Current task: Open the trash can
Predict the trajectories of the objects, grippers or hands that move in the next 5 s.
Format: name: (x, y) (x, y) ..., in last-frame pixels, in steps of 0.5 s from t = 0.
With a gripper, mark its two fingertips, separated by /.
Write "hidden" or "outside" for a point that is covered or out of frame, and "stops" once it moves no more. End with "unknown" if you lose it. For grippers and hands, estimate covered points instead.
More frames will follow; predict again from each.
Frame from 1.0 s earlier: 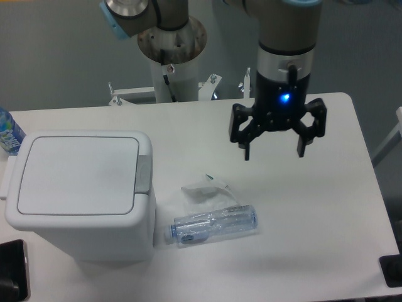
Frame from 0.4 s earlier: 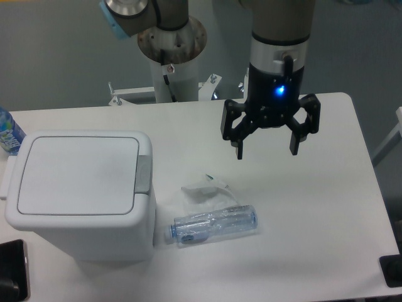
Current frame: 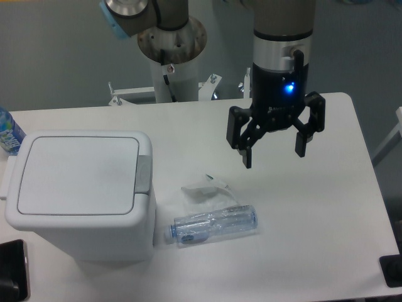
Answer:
white trash can lid: (78, 176) (78, 176) (78, 176) (78, 176) (78, 176) (78, 176) (78, 176) (78, 176) (50, 164) (23, 153) (18, 154)
gripper: (298, 154)/(249, 164) (287, 170)/(240, 180) (238, 166)/(194, 173) (219, 169)/(175, 175) (211, 170)/(167, 176) (197, 173)/(153, 177) (196, 173)/(152, 178) (196, 174)/(152, 178) (196, 175)/(153, 179) (198, 175)/(153, 179) (265, 163)/(214, 172)

